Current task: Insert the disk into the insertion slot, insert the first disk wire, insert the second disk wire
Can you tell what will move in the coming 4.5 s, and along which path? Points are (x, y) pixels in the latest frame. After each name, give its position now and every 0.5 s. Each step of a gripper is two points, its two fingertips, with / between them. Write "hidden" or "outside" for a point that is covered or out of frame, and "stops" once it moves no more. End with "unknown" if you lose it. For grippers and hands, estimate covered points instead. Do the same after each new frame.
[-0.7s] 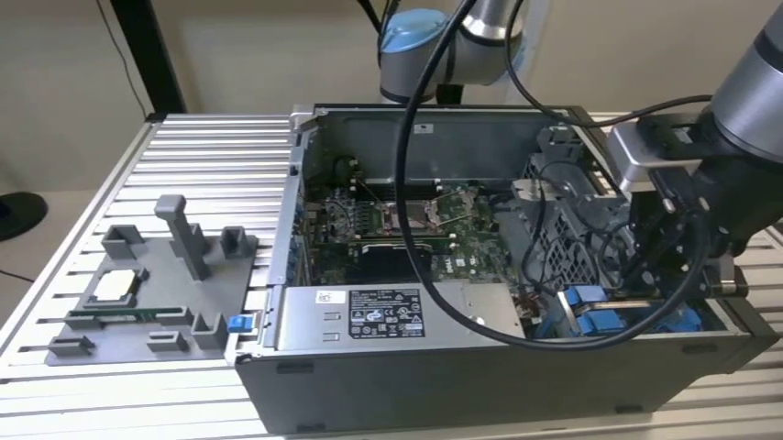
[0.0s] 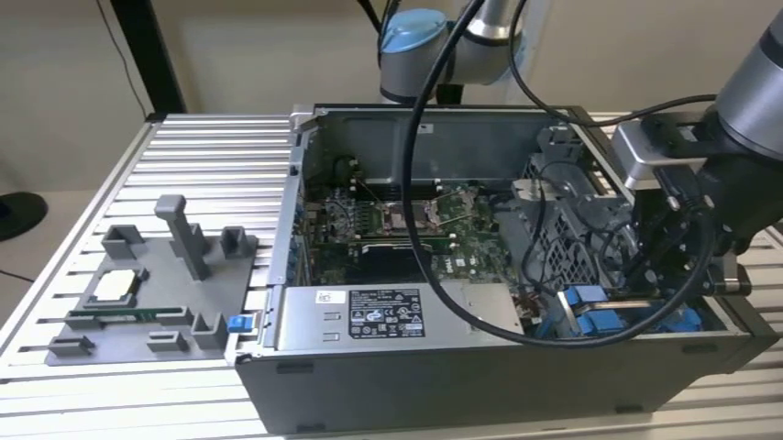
gripper: (637, 276)/(637, 276) (636, 276)/(636, 276) (635, 277)/(635, 277) (634, 279)/(634, 279) (633, 280)/(633, 280) (628, 286)/(628, 286) (618, 244)/(653, 321) (620, 240)/(655, 317) (630, 224)/(669, 302) (641, 207)/(683, 286)

